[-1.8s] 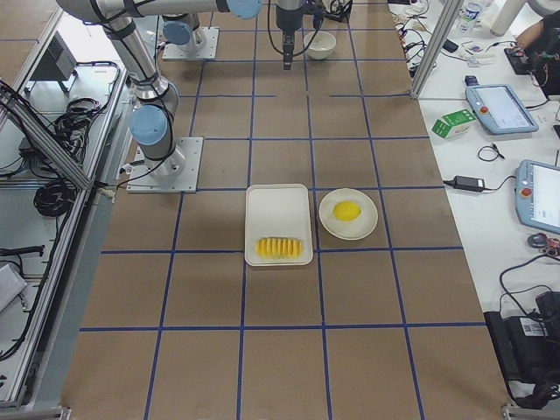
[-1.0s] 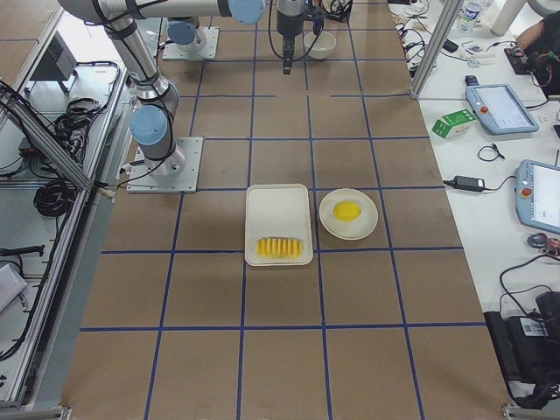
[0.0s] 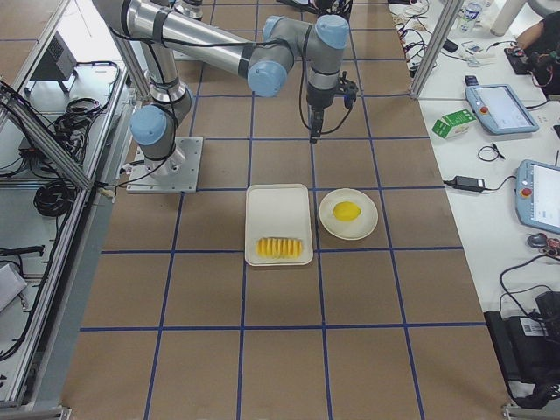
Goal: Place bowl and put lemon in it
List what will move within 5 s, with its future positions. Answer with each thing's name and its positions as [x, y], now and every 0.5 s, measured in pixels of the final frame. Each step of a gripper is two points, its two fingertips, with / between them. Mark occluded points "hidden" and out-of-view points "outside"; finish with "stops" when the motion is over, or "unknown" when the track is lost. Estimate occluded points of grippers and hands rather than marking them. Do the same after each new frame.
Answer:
white bowl: hidden hidden [320, 45] [320, 50] [320, 58] [317, 69] [314, 80] [313, 82] stops
yellow lemon: [347, 211] [347, 211] [347, 211] [347, 211] [347, 211] [346, 211] [346, 211] [338, 170] [331, 126] [324, 96] [318, 84]
left gripper (near arm): [313, 143]/[313, 135] [325, 166]/[324, 158] [336, 190]/[335, 181] [345, 207]/[343, 197] [351, 217]/[349, 206] [351, 220]/[350, 209] [351, 220]/[349, 210] [343, 180]/[342, 170] [335, 136]/[334, 128] [328, 106]/[327, 98] [322, 92]/[321, 85]
right gripper (far arm): [318, 42]/[318, 38] [319, 42]/[319, 38] [319, 42]/[319, 39] [319, 46]/[319, 43] [319, 53]/[319, 51] [315, 64]/[315, 61] [311, 75]/[311, 71] outside outside outside outside

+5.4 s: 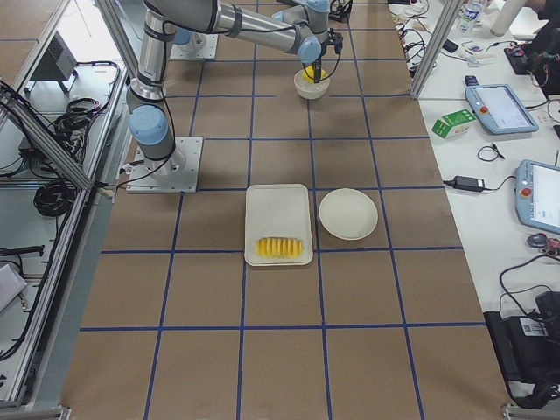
left gripper (near arm): [317, 82]/[317, 75] [318, 87]/[318, 80] [318, 89]/[317, 82] [317, 91]/[316, 83] [317, 86]/[316, 79] [314, 83]/[314, 76] [308, 82]/[308, 76] [304, 81]/[304, 74] [300, 79]/[300, 73] stops

